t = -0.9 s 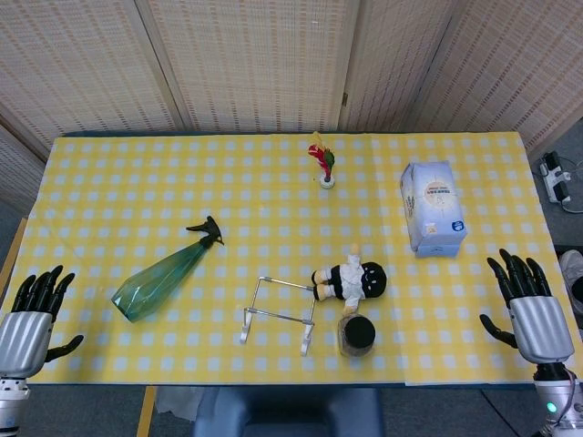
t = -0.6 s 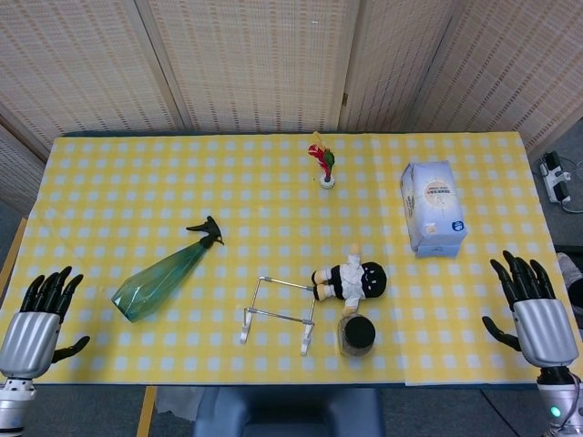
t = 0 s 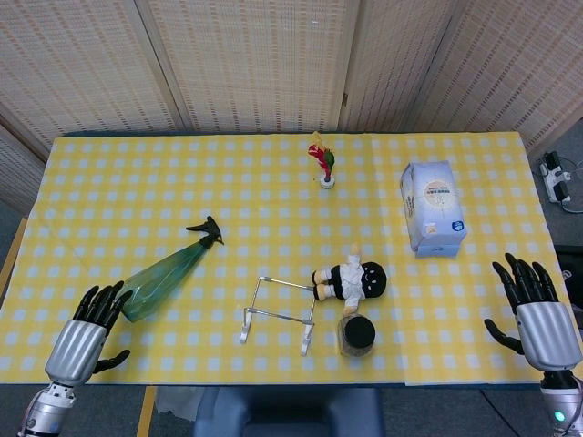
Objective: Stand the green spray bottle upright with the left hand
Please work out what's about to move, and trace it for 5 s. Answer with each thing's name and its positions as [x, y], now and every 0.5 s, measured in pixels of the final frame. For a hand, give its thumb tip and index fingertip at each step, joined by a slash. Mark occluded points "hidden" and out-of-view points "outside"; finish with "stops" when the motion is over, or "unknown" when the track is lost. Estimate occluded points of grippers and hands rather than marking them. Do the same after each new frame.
green spray bottle: [165, 276] [165, 276] [166, 274] [167, 262] [168, 260] [168, 260] [168, 260] [168, 260] [168, 260] [170, 260] [169, 253]
left hand: [129, 351]/[132, 291] [146, 331]/[144, 274] [150, 316]/[145, 260] [140, 294]/[132, 240] [149, 292]/[142, 235] [173, 285]/[171, 240] [196, 273]/[197, 238] [208, 266]/[208, 232] [227, 254]/[222, 238] [225, 254]/[222, 241] [215, 254]/[218, 241]
right hand: [485, 320]/[494, 263] [488, 317]/[497, 259] [493, 312]/[504, 253] [496, 306]/[508, 248] [497, 308]/[511, 249] [495, 314]/[508, 254] [500, 312]/[514, 252] [509, 306]/[527, 245] [514, 302]/[533, 242] stops

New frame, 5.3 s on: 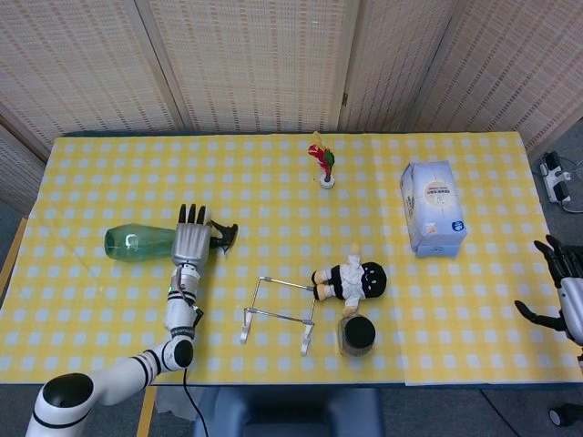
green spray bottle: [165, 242] [169, 237] [194, 223] [181, 229] [181, 230] [174, 227] [167, 224] [166, 221] [161, 215] stops
left hand: [209, 250]/[214, 239] [208, 244]/[210, 221] [199, 230]/[191, 204] [181, 225]/[175, 196] [168, 223]/[164, 206] [165, 219]/[164, 208] [166, 217]/[167, 203] [171, 220]/[164, 182] [172, 216]/[154, 177] [163, 214]/[148, 171] [145, 223]/[115, 177]

